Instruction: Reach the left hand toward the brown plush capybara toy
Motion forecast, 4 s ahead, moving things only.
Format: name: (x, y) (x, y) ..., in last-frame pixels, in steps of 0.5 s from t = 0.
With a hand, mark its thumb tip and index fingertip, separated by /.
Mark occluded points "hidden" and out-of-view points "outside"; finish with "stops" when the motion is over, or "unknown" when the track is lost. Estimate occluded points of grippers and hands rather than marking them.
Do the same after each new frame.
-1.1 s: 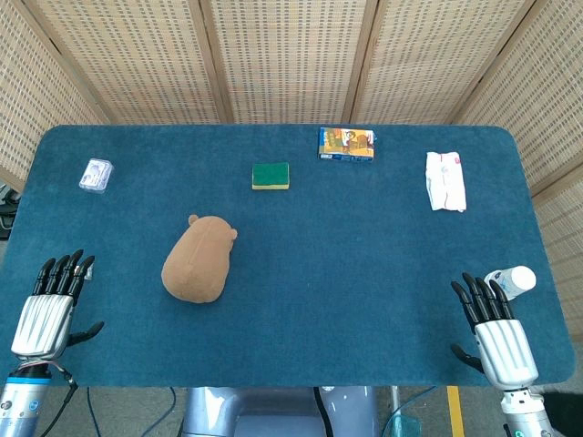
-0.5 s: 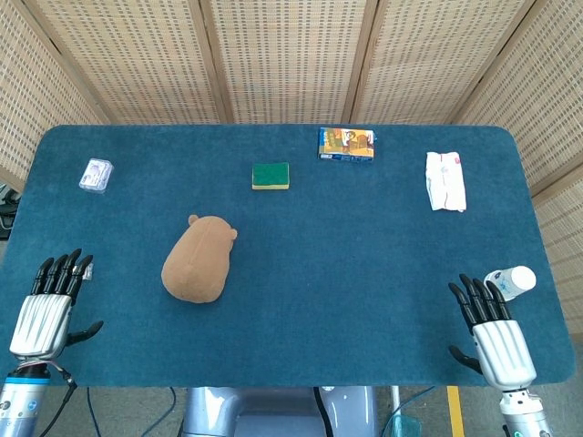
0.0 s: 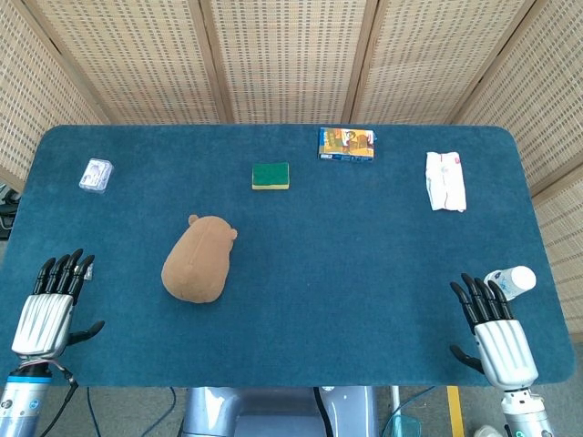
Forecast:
left robot hand: (104, 321)/(94, 256) (108, 295)/(97, 240) (138, 239)/(137, 214) (164, 205)/(163, 187) (183, 218)/(182, 203) (194, 223)/(195, 209) (195, 220)/(196, 213) (196, 221)/(196, 215) (199, 222)/(199, 218)
right robot hand: (451, 346)/(452, 283) (453, 342)/(454, 280) (457, 336)/(459, 273) (462, 332)/(465, 270) (465, 330)/(470, 268) (465, 330)/(470, 267) (462, 330)/(468, 268) stops

